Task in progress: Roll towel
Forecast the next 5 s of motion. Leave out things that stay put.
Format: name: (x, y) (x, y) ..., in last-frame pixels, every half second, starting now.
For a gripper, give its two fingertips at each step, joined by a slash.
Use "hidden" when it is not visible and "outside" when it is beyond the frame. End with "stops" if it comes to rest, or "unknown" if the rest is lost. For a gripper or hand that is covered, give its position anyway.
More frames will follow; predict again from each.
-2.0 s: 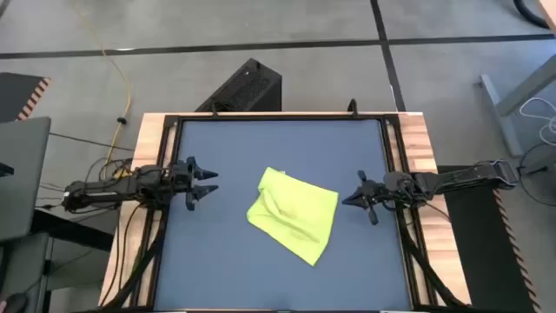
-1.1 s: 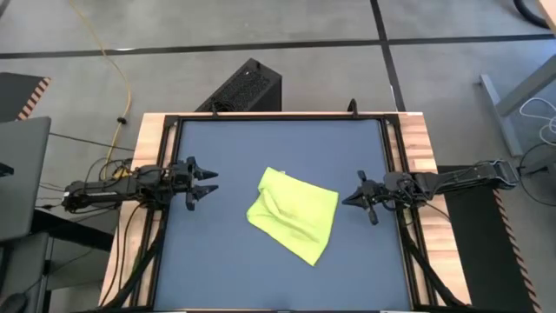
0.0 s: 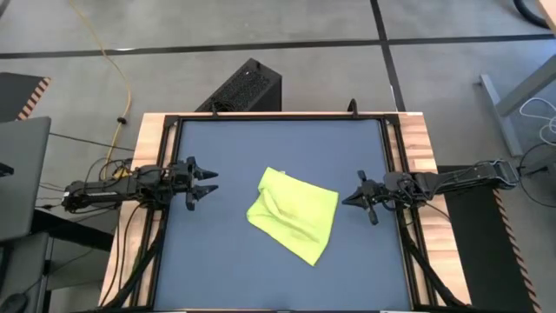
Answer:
robot's left gripper: (218, 175)/(219, 186) (218, 174)/(218, 175) (224, 179)/(222, 182) (250, 197)/(249, 209) (252, 217)/(247, 229) (253, 215)/(247, 226) (251, 212)/(245, 224) (252, 213)/(248, 224) (250, 221)/(249, 222) (245, 226)/(245, 226) (247, 210)/(247, 210)
robot's right gripper: (341, 204)/(341, 203) (341, 204)/(341, 203) (338, 191)/(338, 190) (340, 184)/(339, 183) (320, 232)/(320, 231) (310, 256)/(311, 251) (312, 267)/(312, 259) (312, 267)/(311, 259) (314, 269)/(314, 261) (318, 265)/(318, 265) (323, 237)/(323, 237)

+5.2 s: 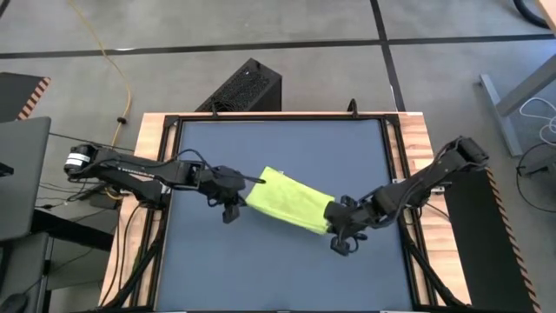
robot's left gripper: (248, 202)/(248, 202) (262, 191)/(262, 191) (263, 178)/(263, 178) (263, 171)/(264, 172) (260, 163)/(262, 170) (259, 169)/(261, 176) (250, 186)/(254, 191) (248, 186)/(254, 190) (248, 185)/(254, 189) (251, 188)/(257, 193) (254, 189)/(257, 191)
robot's right gripper: (327, 232)/(327, 232) (326, 222)/(326, 221) (333, 210)/(334, 210) (331, 199)/(332, 199) (336, 200)/(342, 195) (328, 207)/(334, 202) (325, 221)/(331, 219) (321, 221)/(327, 220) (322, 221)/(329, 220) (319, 221)/(325, 220) (320, 218)/(323, 218)

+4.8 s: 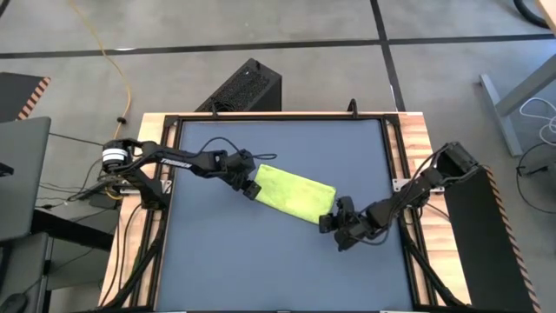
yellow-green towel: (294, 195) (294, 196) (293, 202) (289, 205) (285, 206) (283, 206) (284, 208) (285, 212) (284, 213) (286, 213) (294, 210)
robot's left gripper: (253, 188)/(258, 192) (256, 192)/(256, 192) (255, 188)/(255, 188) (251, 195)/(251, 195) (242, 195)/(244, 197) (244, 182)/(247, 186) (256, 203)/(257, 205) (252, 196)/(252, 196) (270, 182)/(270, 183) (281, 181)/(281, 181) (315, 177)/(315, 177)
robot's right gripper: (319, 219)/(324, 218) (317, 222)/(318, 222) (321, 233)/(321, 233) (321, 241)/(323, 239) (320, 242)/(325, 235) (316, 205)/(322, 199) (323, 200)/(323, 200) (325, 225)/(326, 225) (321, 229)/(322, 229) (324, 238)/(325, 238) (335, 226)/(335, 226)

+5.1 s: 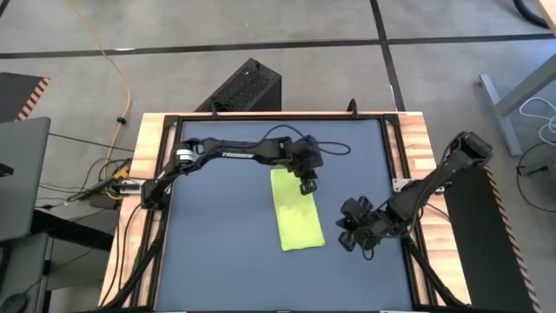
robot's left gripper: (318, 176)/(318, 176) (297, 195)/(297, 195) (283, 209)/(283, 209) (284, 208)/(284, 208) (281, 213)/(281, 213) (277, 210)/(277, 210) (269, 202)/(269, 202) (261, 225)/(261, 230) (273, 247)/(271, 255) (277, 242)/(275, 251) (276, 237)/(274, 246)
robot's right gripper: (336, 224)/(336, 223) (325, 223)/(325, 222) (319, 237)/(319, 236) (316, 239)/(316, 239) (315, 236)/(315, 235) (309, 242)/(310, 241) (308, 238)/(308, 237) (307, 241)/(307, 240) (312, 254)/(310, 248) (313, 256)/(310, 243) (309, 247)/(307, 235)

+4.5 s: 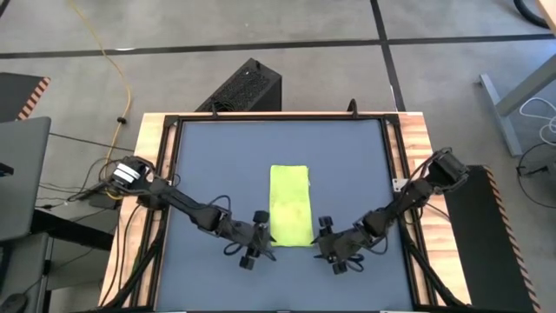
robot's right gripper: (313, 256)/(310, 243) (309, 247)/(307, 235) (311, 246)/(308, 234) (309, 248)/(307, 237) (309, 243)/(309, 237) (310, 247)/(310, 241) (309, 250)/(309, 241) (310, 245)/(310, 244) (301, 244)/(301, 243) stops

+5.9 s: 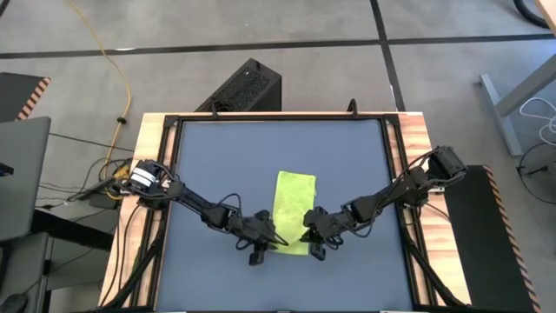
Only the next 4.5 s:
yellow-green towel: (293, 213) (292, 213) (291, 213) (291, 214) (291, 217) (291, 218) (290, 218) (286, 219) stops
robot's left gripper: (278, 244)/(278, 248) (282, 241)/(282, 241) (280, 241)/(280, 241) (277, 244)/(277, 244) (277, 243)/(277, 243) (274, 244)/(274, 244) (270, 246)/(270, 246) (267, 249)/(267, 249) (262, 251)/(262, 258) (268, 242)/(267, 248)
robot's right gripper: (300, 241)/(300, 240) (301, 244)/(301, 243) (301, 247)/(301, 246) (299, 252)/(299, 251) stops

